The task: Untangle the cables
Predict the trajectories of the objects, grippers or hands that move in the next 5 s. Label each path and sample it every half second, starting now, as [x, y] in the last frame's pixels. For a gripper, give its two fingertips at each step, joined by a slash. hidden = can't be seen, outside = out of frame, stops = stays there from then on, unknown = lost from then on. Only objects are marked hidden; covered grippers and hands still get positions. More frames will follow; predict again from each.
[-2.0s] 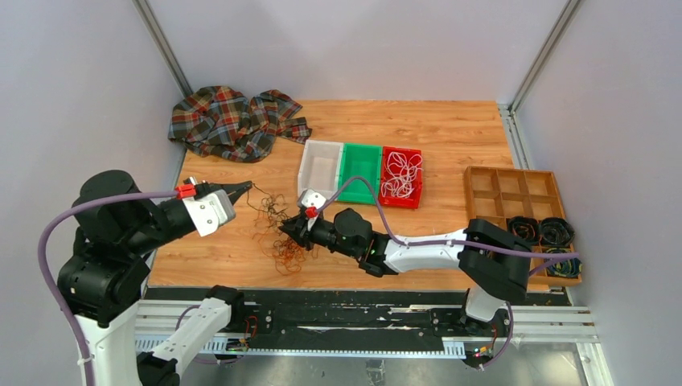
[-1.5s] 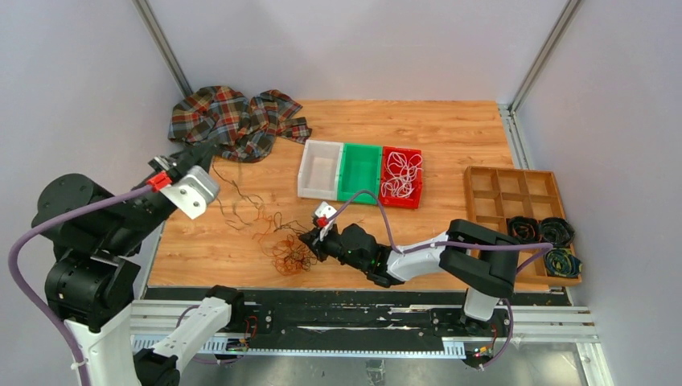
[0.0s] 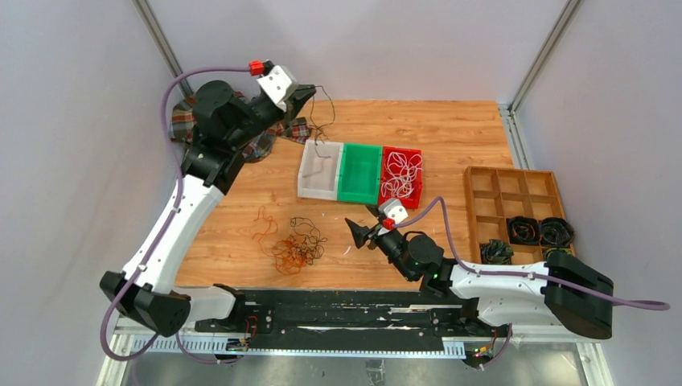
short black cable: [320, 130] [326, 138] [328, 146] [326, 156] [323, 165] stops
robot's left gripper: [315, 88]/[315, 88] [334, 102]/[334, 102] [330, 122]/[330, 122] [321, 140]/[321, 140] [321, 136]/[321, 136] [329, 147]/[329, 147] [325, 150]/[325, 152] [319, 140]/[329, 166] [296, 139]/[309, 169] [261, 182]/[277, 210] [258, 183]/[274, 213]
robot's right gripper: [346, 216]/[364, 203] [365, 207]/[381, 199] [365, 209]/[380, 201] [362, 211]/[376, 203] [362, 210]/[374, 203] [364, 211]/[376, 204] [365, 209]/[375, 203] [366, 209]/[377, 203] [355, 215]/[372, 203] [301, 219]/[313, 203] [305, 226]/[307, 223]

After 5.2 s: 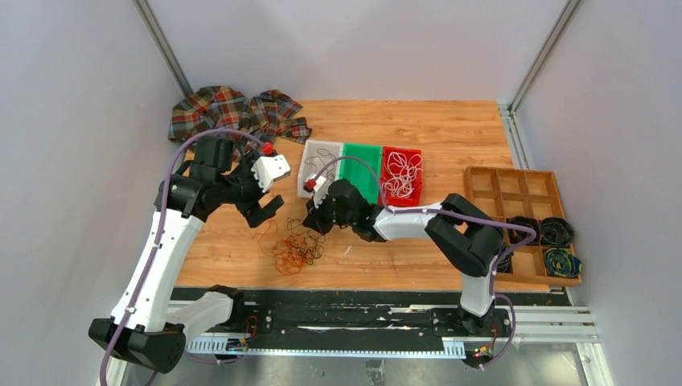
long black cable: [306, 238] [304, 226] [301, 227] [299, 226] [300, 227] [302, 230] [299, 228] [296, 223] [295, 219] stops
robot's left gripper: [259, 183]/[275, 213] [273, 183]/[285, 214] [282, 186]/[289, 208] [279, 184]/[283, 191] [271, 177]/[282, 198] [289, 182]/[295, 207] [292, 204]/[292, 205] [288, 201]/[288, 201] [290, 195]/[290, 195] [293, 186]/[293, 186] [288, 179]/[288, 180]
robot's right gripper: [303, 223]/[303, 223] [298, 207]/[299, 206] [294, 212]/[295, 211] [299, 210]/[300, 209] [309, 206]/[309, 205] [298, 210]/[298, 210] [294, 213]/[294, 212] [288, 205]/[293, 194] [284, 194]/[294, 183] [292, 203]/[302, 193] [305, 211]/[320, 197]

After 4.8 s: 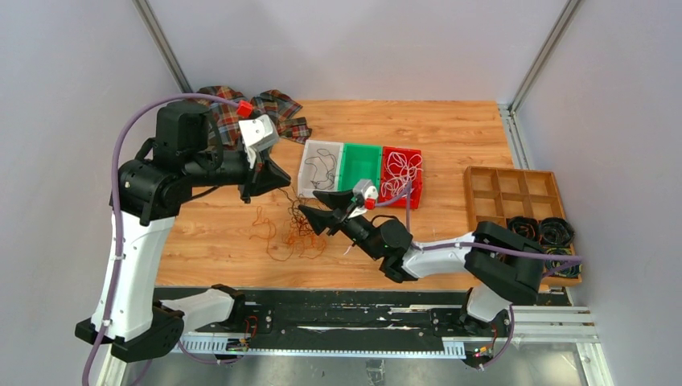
long black cable: [297, 214] [287, 220] [287, 221] [287, 221] [287, 223] [287, 224] [293, 208] [301, 203] [302, 201] [297, 200] [284, 201]
orange cable: [292, 236] [284, 241] [285, 241] [285, 240] [285, 241] [285, 241] [289, 240] [302, 234] stops
robot's left gripper: [290, 181]/[291, 181] [284, 186]/[285, 187] [286, 189]/[286, 189] [285, 191]/[286, 191] [284, 193]/[285, 193] [285, 193]/[285, 193] [277, 180]/[287, 209] [270, 185]/[276, 202] [277, 189]/[278, 191] [237, 155]/[237, 155] [196, 140]/[197, 140]
robot's right gripper: [300, 204]/[312, 191] [296, 215]/[308, 194] [285, 203]/[289, 193] [279, 195]/[285, 183] [291, 209]/[299, 189] [278, 203]/[281, 196] [290, 183]/[290, 182] [301, 179]/[301, 178] [305, 186]/[305, 185] [326, 187]/[326, 186] [366, 173]/[366, 172]

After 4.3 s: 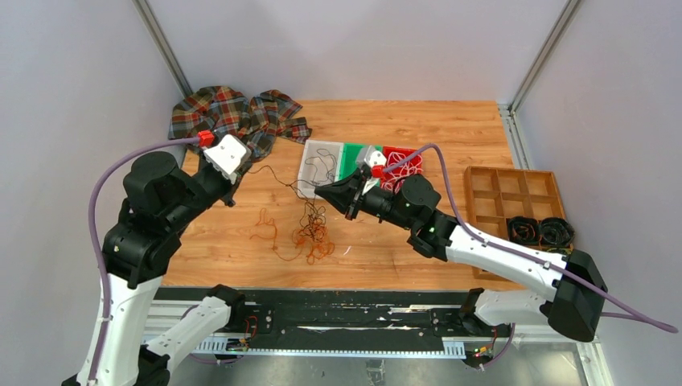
long black cable: [302, 199] [288, 201] [275, 202] [268, 194] [256, 176] [234, 157] [222, 155] [211, 154] [232, 168] [269, 196] [304, 223]
orange cable: [305, 238] [306, 234] [308, 230] [307, 230] [300, 232] [287, 233] [281, 235] [274, 237] [277, 238] [301, 237] [324, 237]
robot's left gripper: [253, 161]/[253, 162] [206, 140]/[206, 140] [180, 134]/[180, 134] [202, 108]/[202, 108] [180, 90]/[180, 90] [79, 24]/[79, 24] [89, 18]/[90, 18] [114, 21]/[114, 21] [157, 74]/[157, 74] [240, 186]/[257, 209] [277, 187]/[284, 209]
robot's right gripper: [315, 188]/[316, 188] [350, 182]/[351, 182] [373, 168]/[373, 168] [279, 217]/[288, 193] [266, 208]/[271, 199] [296, 236]/[300, 230] [286, 218]/[300, 199] [250, 231]/[258, 207] [274, 208]/[275, 208] [295, 183]/[296, 182] [289, 205]/[289, 205]

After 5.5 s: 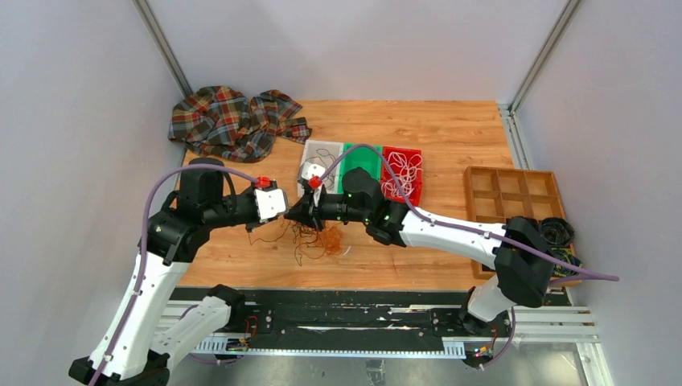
long black cable: [294, 231] [292, 234] [277, 222] [275, 209] [271, 197] [270, 198] [269, 198] [260, 192] [243, 179] [227, 166] [196, 139]
robot's left gripper: [287, 201]/[289, 210] [285, 208]/[285, 209] [274, 192]/[274, 193] [263, 170]/[264, 170] [233, 125]/[233, 125] [234, 127]/[234, 127] [233, 127]/[234, 128] [213, 103]/[214, 103] [174, 54]/[174, 54] [87, 1]/[88, 1] outside
robot's right gripper: [284, 216]/[284, 215] [283, 218]/[283, 217] [278, 215]/[280, 209] [290, 226]/[292, 222] [301, 231]/[306, 224] [288, 208]/[302, 185] [274, 192]/[281, 182] [293, 217]/[299, 210] [301, 223]/[307, 218] [312, 230]/[317, 226] [324, 227]/[325, 226]

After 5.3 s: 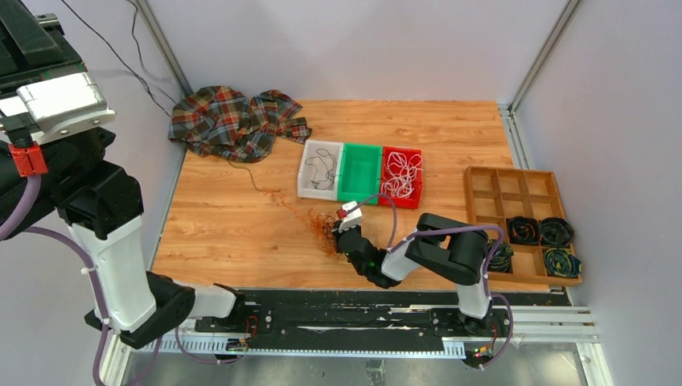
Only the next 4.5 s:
long black cable: [170, 115] [198, 112] [201, 113] [196, 108] [194, 100] [256, 153] [267, 164] [285, 158] [304, 151] [319, 146]
orange cable: [317, 226] [303, 240] [306, 241] [309, 248] [309, 249] [302, 244] [304, 240] stops
robot's left gripper: outside outside outside outside outside [223, 61]/[224, 61] [243, 81]/[243, 81] [249, 89]/[249, 89] [250, 93]/[250, 93] [279, 123]/[279, 123]
robot's right gripper: [334, 226]/[334, 226] [306, 228]/[320, 214] [256, 227]/[267, 202] [274, 227]/[275, 226] [290, 240]/[303, 223] [291, 209]/[305, 183] [291, 166]/[305, 136] [253, 164]/[264, 139] [252, 144]/[252, 143] [319, 106]/[320, 106]

